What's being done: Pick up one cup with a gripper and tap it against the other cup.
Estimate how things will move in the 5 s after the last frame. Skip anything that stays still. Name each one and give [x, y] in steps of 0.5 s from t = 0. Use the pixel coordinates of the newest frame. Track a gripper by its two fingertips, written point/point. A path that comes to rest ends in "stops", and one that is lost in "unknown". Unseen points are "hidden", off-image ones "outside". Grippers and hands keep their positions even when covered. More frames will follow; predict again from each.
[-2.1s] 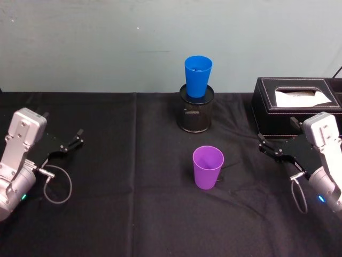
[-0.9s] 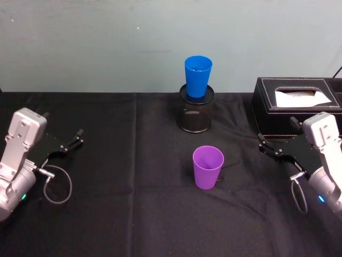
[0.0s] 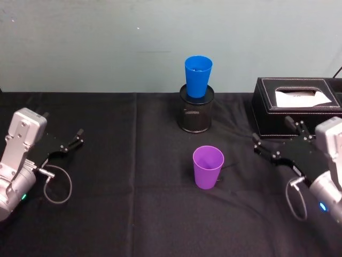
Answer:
purple plastic cup: [207, 167] [207, 167] [207, 167] [209, 164] [209, 163] [210, 161] [212, 154] [217, 132] [220, 113] stops
robot's right gripper: [255, 136]/[286, 119] [228, 184]/[256, 163] [205, 177]/[231, 157] [193, 164]/[219, 145] [193, 163]/[219, 145] [196, 161]/[216, 147] [197, 156]/[217, 142] [203, 121]/[223, 107] [205, 112]/[225, 98] stops

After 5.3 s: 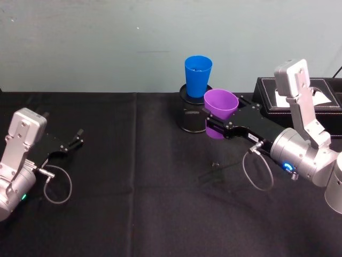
purple plastic cup: [220, 112] [220, 112] [219, 113] [217, 114] [213, 110] [208, 95] [205, 81] [203, 73] [203, 71] stops
blue plastic cup: [198, 76] [198, 76] [198, 76] [198, 76] [198, 76] [197, 74] [195, 70] [194, 69] stops
robot's right gripper: [204, 111]/[225, 98] [204, 111]/[225, 98] [204, 111]/[225, 98] [204, 111]/[225, 98] [196, 112]/[217, 99] [195, 91]/[215, 80] [192, 78]/[212, 67] [189, 70]/[209, 60] stops

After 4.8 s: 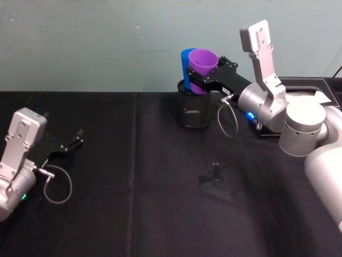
purple plastic cup: [203, 70] [203, 70] [203, 70] [203, 70] [203, 70] [203, 70] [202, 71] [203, 75] [211, 113] [211, 139] [208, 157]
blue plastic cup: [193, 68] [193, 68] [193, 68] [193, 68] [193, 68] [194, 69] [194, 70] [196, 74] stops
robot's right gripper: [188, 69]/[208, 58] [189, 69]/[208, 58] [189, 69]/[209, 58] [189, 69]/[209, 58] [189, 69]/[209, 58] [189, 69]/[209, 58] [189, 69]/[209, 58] [188, 74]/[208, 62] [197, 113]/[217, 99] [197, 149]/[218, 135] [194, 157]/[214, 143]

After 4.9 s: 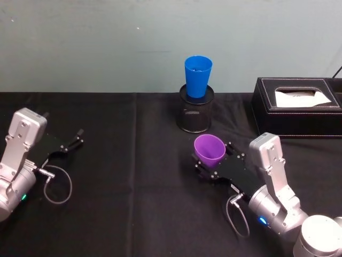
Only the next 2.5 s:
robot's right gripper: [194, 156]/[215, 142] [195, 159]/[215, 145] [193, 147]/[222, 129] [213, 117]/[246, 102] [239, 127]/[272, 117] [239, 131]/[271, 121]

